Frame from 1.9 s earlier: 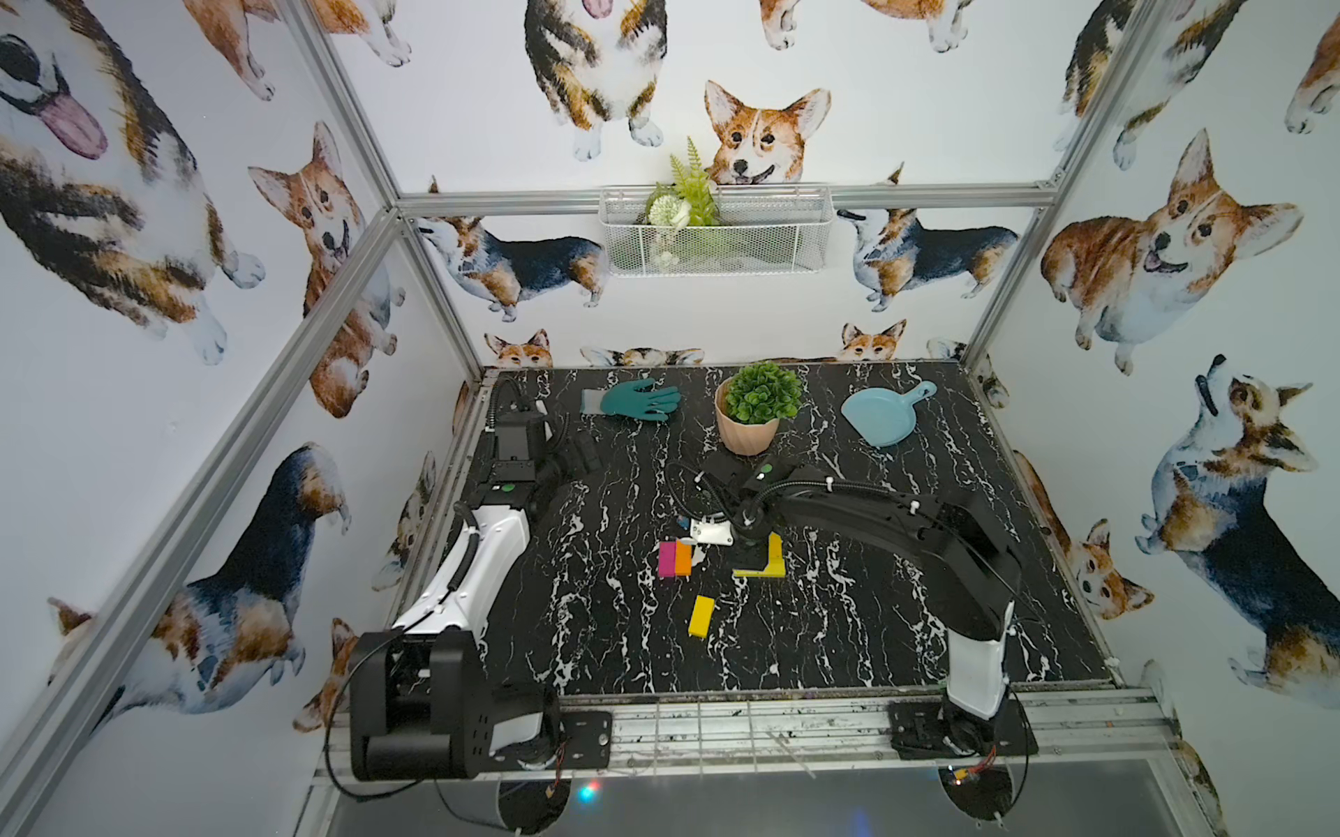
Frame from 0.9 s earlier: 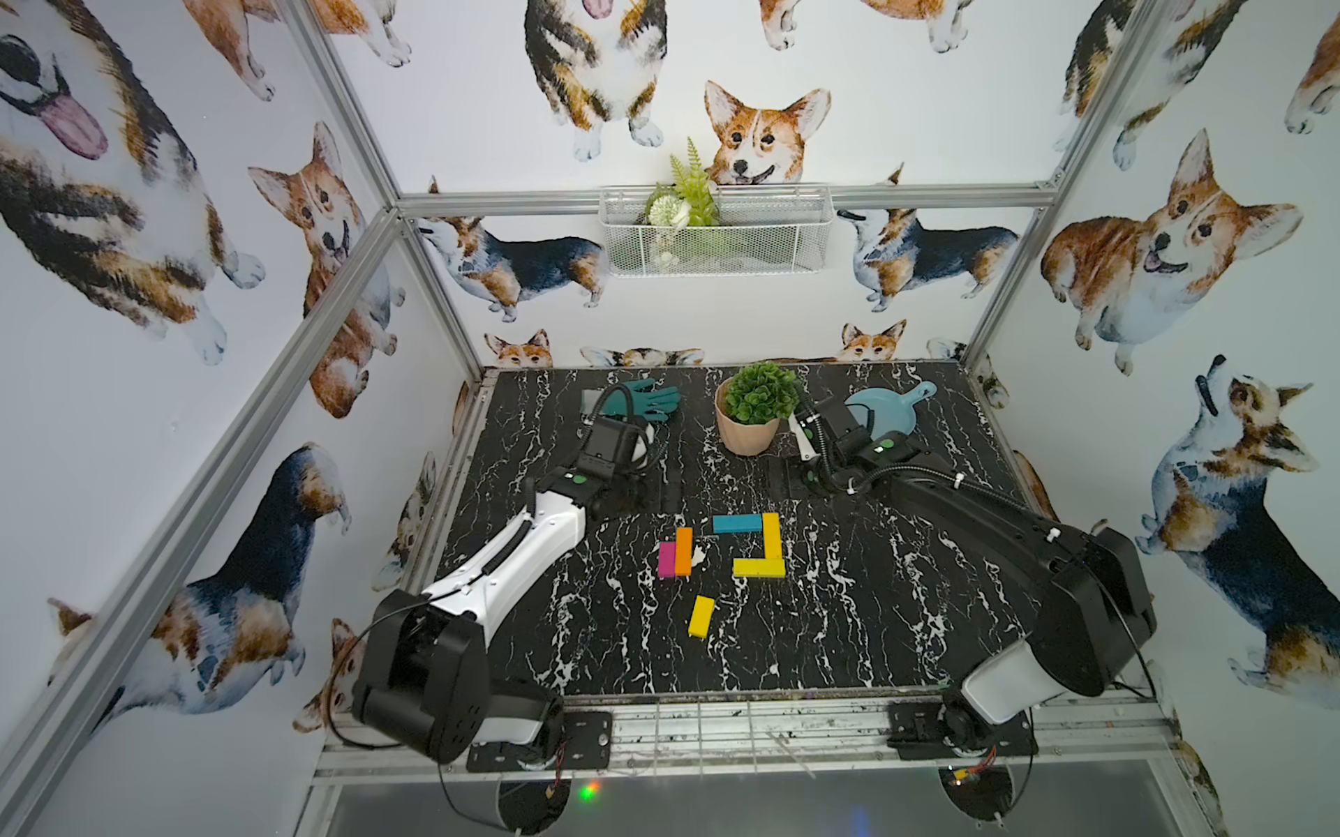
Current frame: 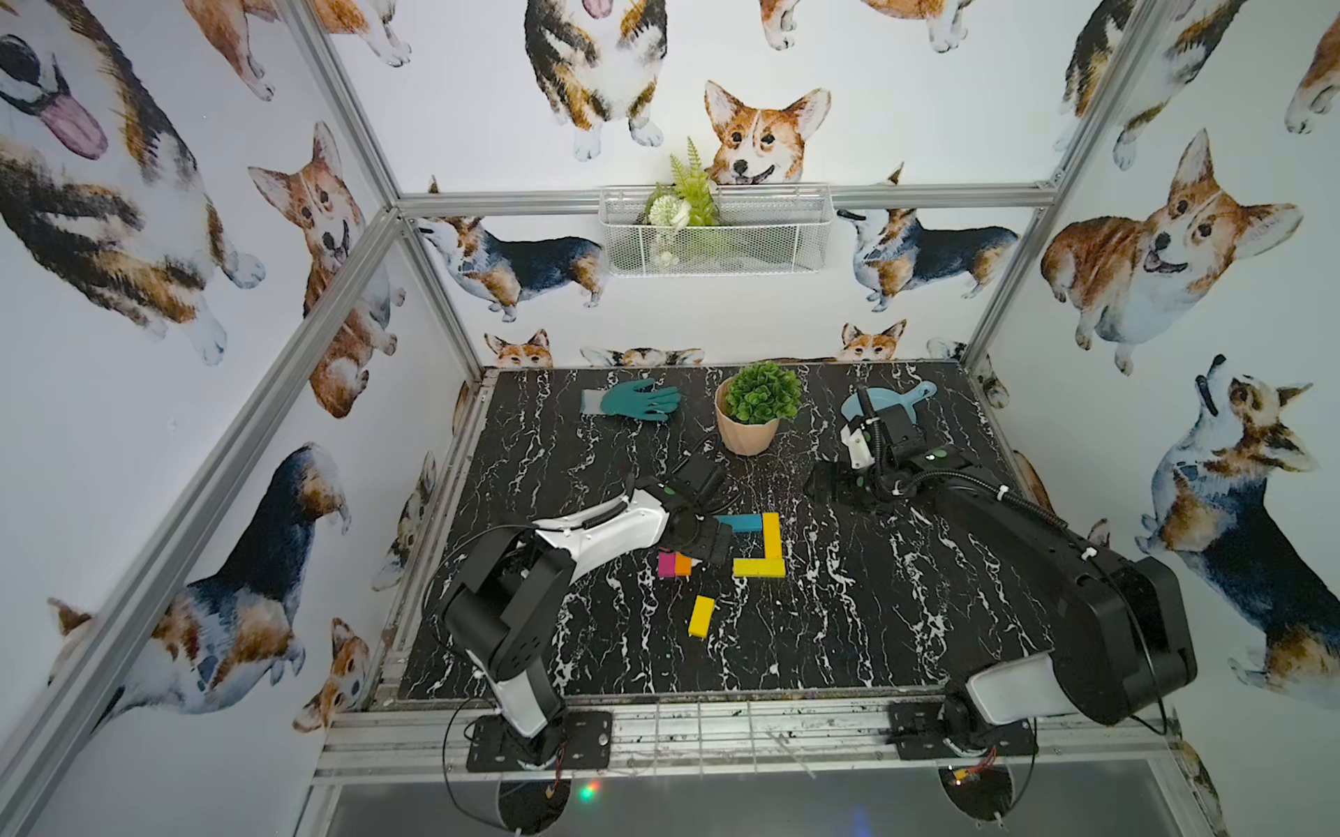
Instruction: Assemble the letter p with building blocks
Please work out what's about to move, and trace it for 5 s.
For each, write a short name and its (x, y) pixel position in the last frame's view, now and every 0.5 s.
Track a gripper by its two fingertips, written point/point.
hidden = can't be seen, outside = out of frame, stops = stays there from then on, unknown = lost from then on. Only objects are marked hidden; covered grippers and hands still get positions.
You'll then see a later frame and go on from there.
orange block: (683, 550) (683, 550) hidden hidden (683, 550) (685, 551) (690, 552) (693, 554) (695, 555) (702, 558) (711, 562)
right gripper: (806, 494)/(808, 471) (808, 494)/(810, 471) (810, 494)/(812, 471) (810, 493)/(812, 470) (812, 491)/(814, 468) (816, 489)/(818, 466) (822, 485)/(824, 462) (825, 484)/(827, 461) stops

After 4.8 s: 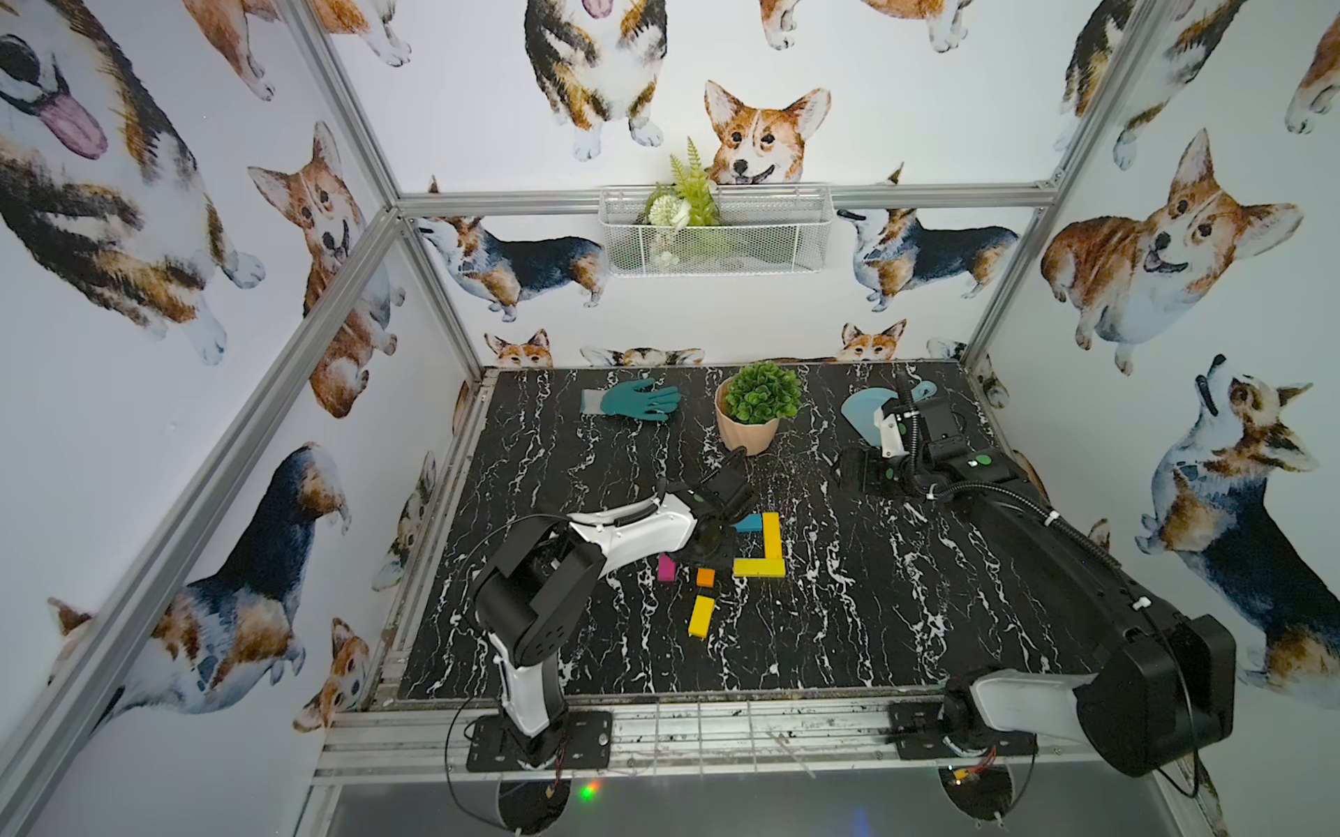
left gripper: (697, 563)/(720, 567) (706, 565)/(729, 569) (710, 567)/(733, 569) (712, 564)/(735, 566) (712, 561)/(738, 563) (699, 551)/(732, 553) (661, 534)/(692, 534) (635, 521)/(665, 520) (629, 517)/(658, 515) stops
right gripper: (833, 483)/(835, 460) (835, 485)/(837, 462) (835, 485)/(837, 462) (835, 485)/(837, 462) (835, 487)/(837, 464) (827, 499)/(829, 477) (801, 529)/(803, 507) (778, 546)/(781, 526) (765, 549)/(769, 528) stops

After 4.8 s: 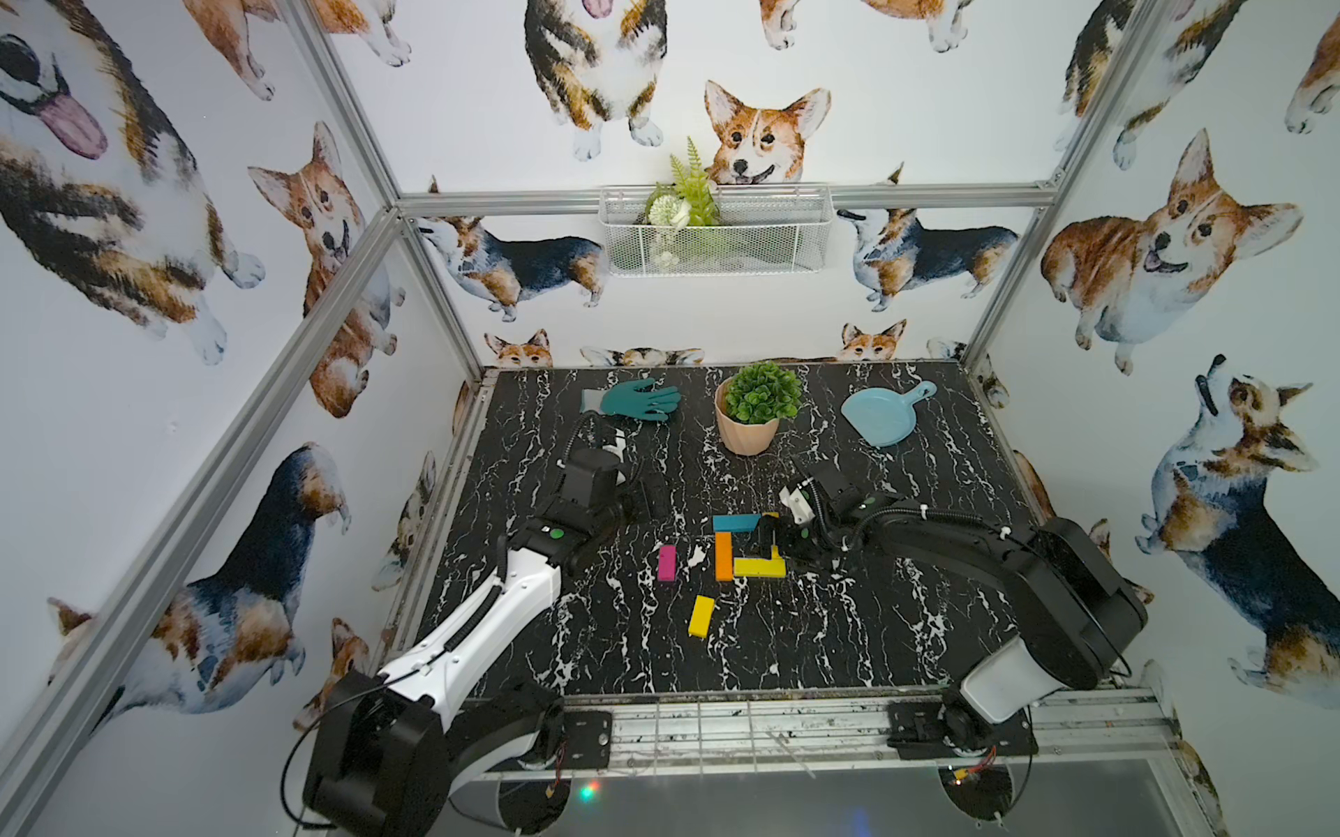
left gripper: (622, 521)/(651, 519) (620, 521)/(650, 519) (620, 521)/(649, 519) (636, 543)/(667, 544) (676, 592)/(709, 599) (696, 624)/(731, 635) (691, 630)/(720, 640) (696, 628)/(722, 637) (704, 621)/(728, 627) (709, 616)/(732, 620) (710, 613)/(733, 618)
right gripper: (758, 552)/(760, 529) (755, 551)/(757, 528) (755, 547)/(756, 524) (776, 520)/(779, 499) (796, 500)/(802, 482) (806, 502)/(812, 483) (821, 498)/(827, 479) stops

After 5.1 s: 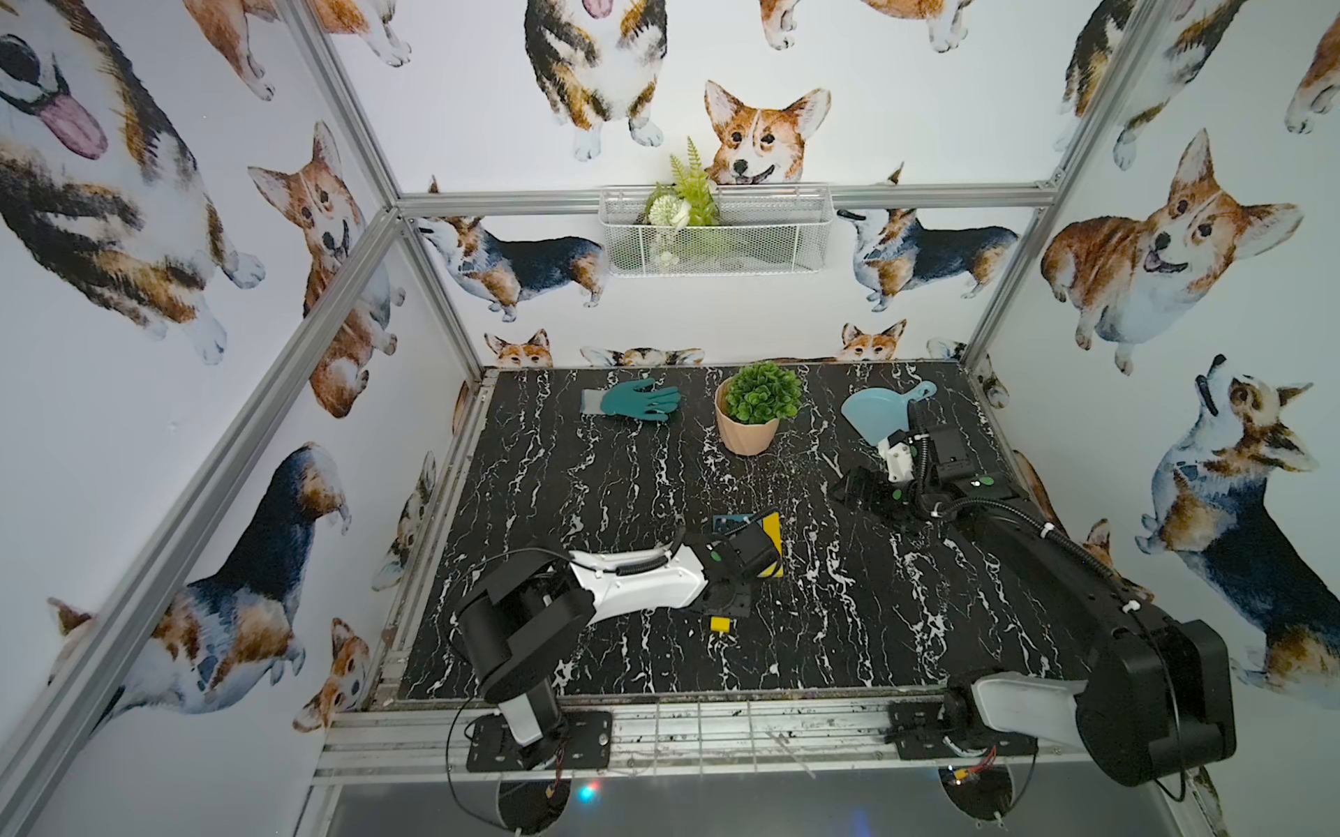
left gripper: (710, 613)/(733, 617) (710, 609)/(733, 611) (710, 606)/(733, 608) (710, 604)/(733, 606) (709, 602)/(734, 604) (707, 599)/(738, 603) (683, 590)/(716, 593) (662, 583)/(697, 585) (657, 579)/(691, 581) (657, 572)/(686, 575) (657, 571)/(680, 573)

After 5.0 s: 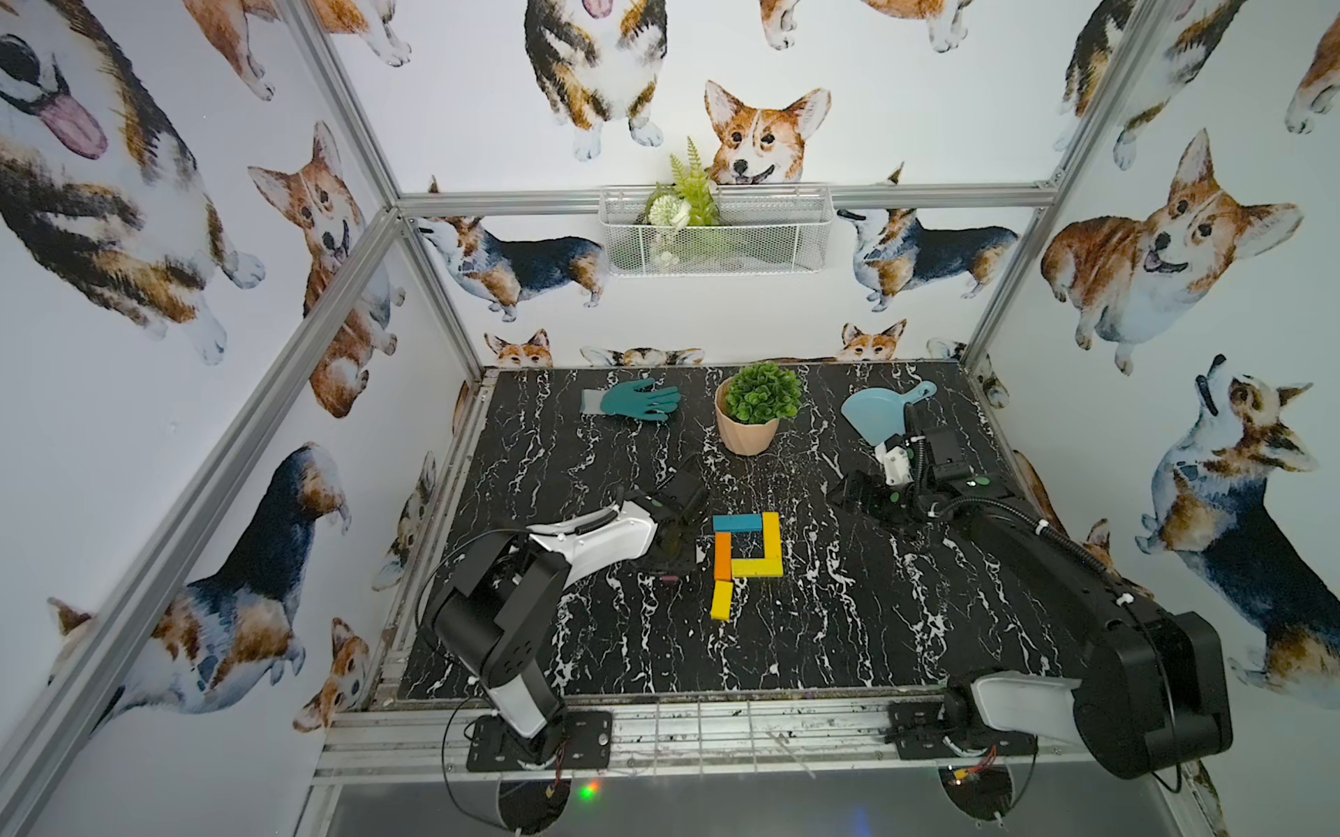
left gripper: (657, 571)/(680, 573) (655, 580)/(678, 584) (683, 621)/(706, 626) (700, 648)/(723, 652) (705, 660)/(728, 664) (710, 661)/(733, 665) (710, 660)/(733, 664) (710, 658)/(733, 663) stops

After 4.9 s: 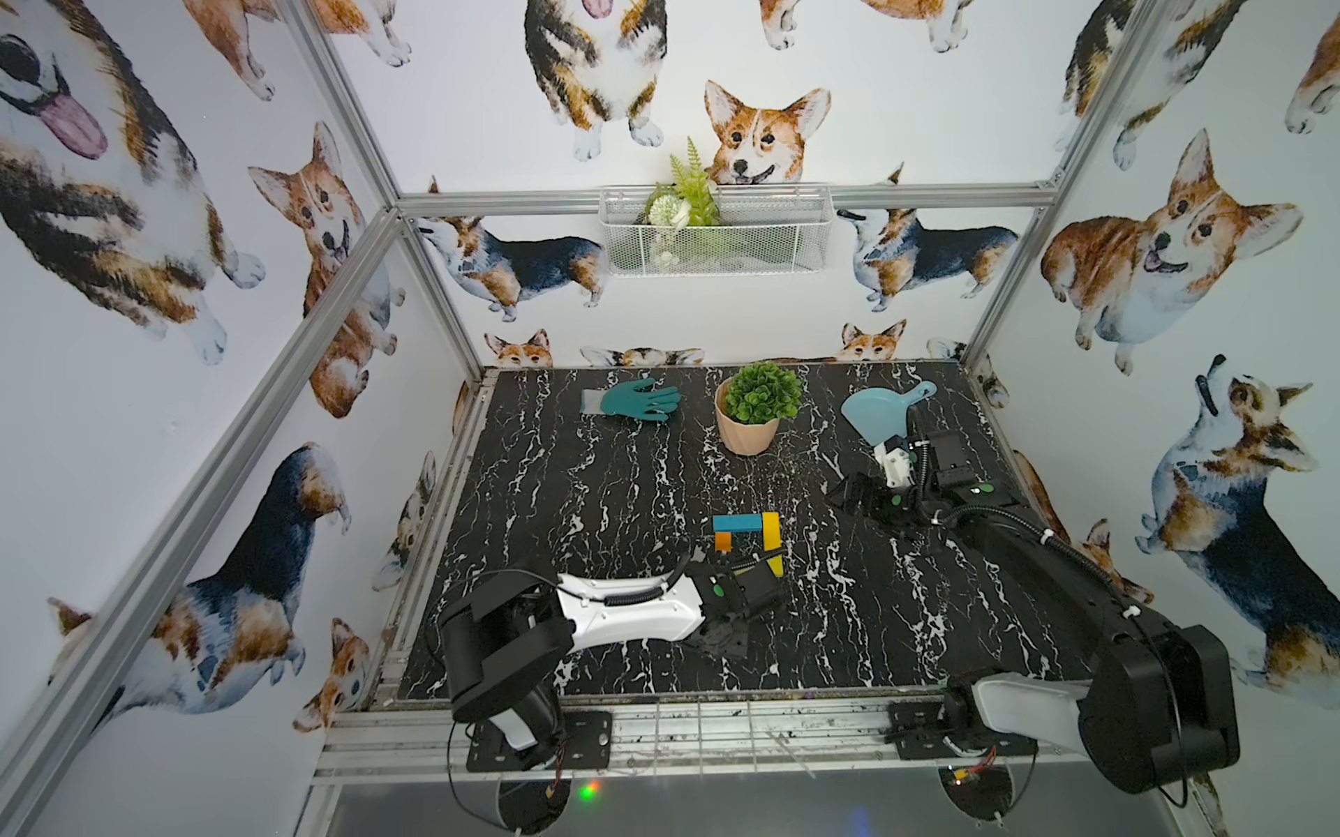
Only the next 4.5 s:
left gripper: (708, 653)/(737, 657) (712, 636)/(747, 642) (678, 544)/(712, 546) (592, 523)/(623, 525) (587, 525)/(619, 525) (576, 527)/(608, 527) (572, 519)/(603, 519) stops
right gripper: (827, 504)/(833, 485) (827, 500)/(833, 481) (844, 488)/(844, 467) (847, 496)/(848, 475) (843, 506)/(846, 485) (882, 513)/(889, 493) (907, 533)/(919, 512) (892, 523)/(903, 503) stops

